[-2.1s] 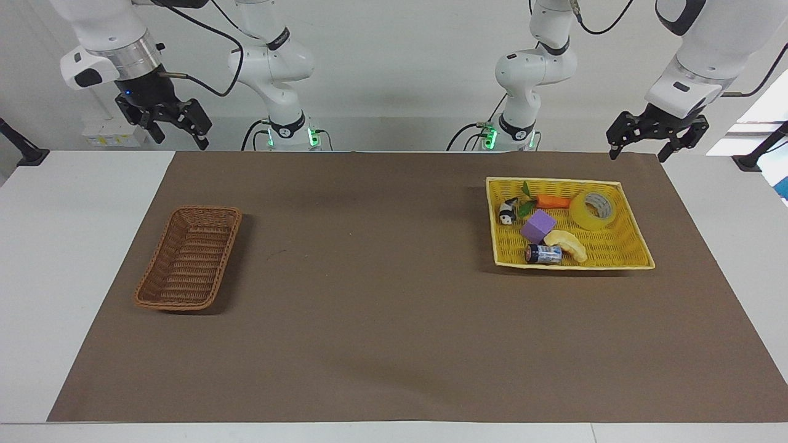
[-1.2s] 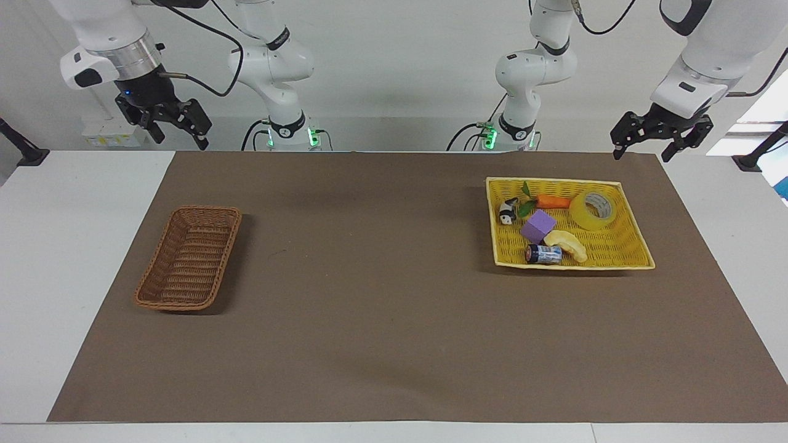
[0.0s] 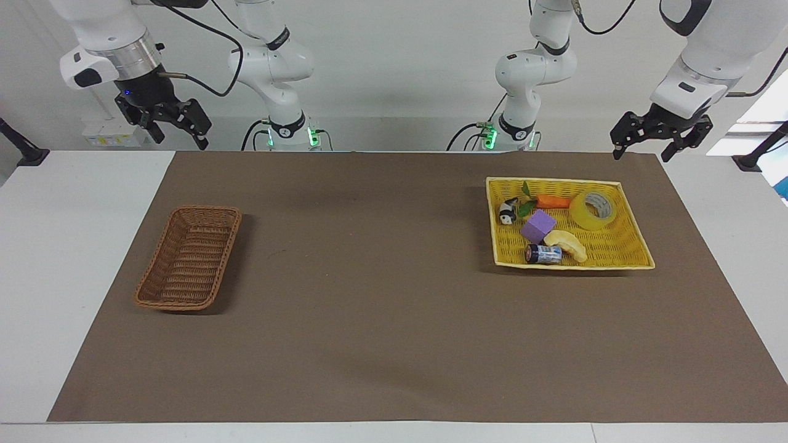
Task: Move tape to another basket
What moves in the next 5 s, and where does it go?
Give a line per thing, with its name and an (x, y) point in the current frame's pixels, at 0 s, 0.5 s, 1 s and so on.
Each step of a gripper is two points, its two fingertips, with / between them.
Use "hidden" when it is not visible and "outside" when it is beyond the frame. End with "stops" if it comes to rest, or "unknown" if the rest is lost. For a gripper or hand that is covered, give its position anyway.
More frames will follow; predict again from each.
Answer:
yellow tape roll: (592, 209) (592, 209) (592, 209) (592, 209) (592, 209) (592, 209) (592, 209) (592, 209) (586, 206) (586, 204) (599, 193)
robot's left gripper: (619, 156)/(664, 158) (619, 156)/(663, 158) (617, 156)/(662, 157) (614, 154)/(657, 154) (605, 160)/(646, 158) (602, 180)/(639, 175) (599, 192)/(627, 186) (604, 198)/(624, 189) (594, 204)/(601, 200) (609, 195)/(615, 192) (615, 190)/(623, 188)

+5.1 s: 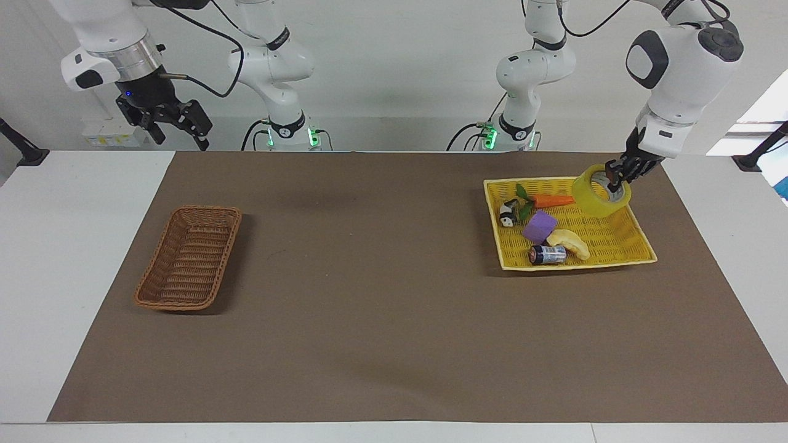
yellow tape roll: (601, 191) (553, 189) (489, 182) (453, 167) (435, 158) (432, 156) (432, 156) (429, 155) (430, 156) (402, 154) (319, 161)
robot's left gripper: (612, 190)/(620, 188) (562, 199)/(571, 199) (501, 188)/(510, 190) (467, 177)/(475, 180) (447, 168)/(455, 172) (445, 167)/(453, 171) (443, 166)/(451, 170) (437, 160)/(451, 167) (446, 154)/(476, 168) (509, 173)/(533, 181) (561, 191)/(595, 190)
robot's right gripper: (164, 142)/(205, 147) (203, 157)/(248, 157) (293, 161)/(333, 148) (347, 165)/(381, 146) (393, 169)/(426, 152) (398, 171)/(431, 154) (405, 169)/(436, 153) (418, 167)/(428, 162) (421, 165)/(421, 164) (396, 162)/(396, 162) (308, 168)/(308, 168)

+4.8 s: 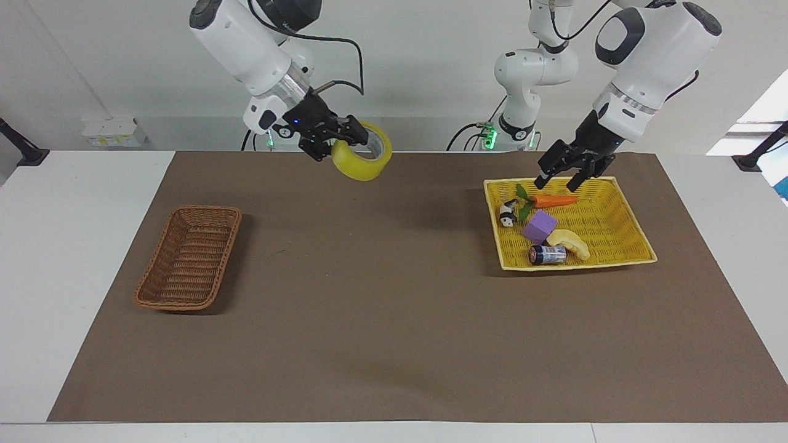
yellow tape roll: (362, 151) (254, 177) (200, 230) (190, 240) (197, 246) (195, 251) (192, 257) stops
robot's left gripper: (542, 187)/(572, 190) (588, 177)/(628, 176) (604, 159)/(648, 158) (612, 145)/(657, 145) (619, 157)/(665, 158) stops
robot's right gripper: (352, 159)/(352, 159) (245, 183)/(245, 183) (195, 235)/(195, 235) (183, 247)/(183, 247) (187, 255)/(195, 252) (152, 264)/(184, 255) (135, 262)/(172, 260) (168, 232)/(206, 235) (162, 176)/(202, 181) (158, 147)/(198, 152) (164, 146)/(204, 150)

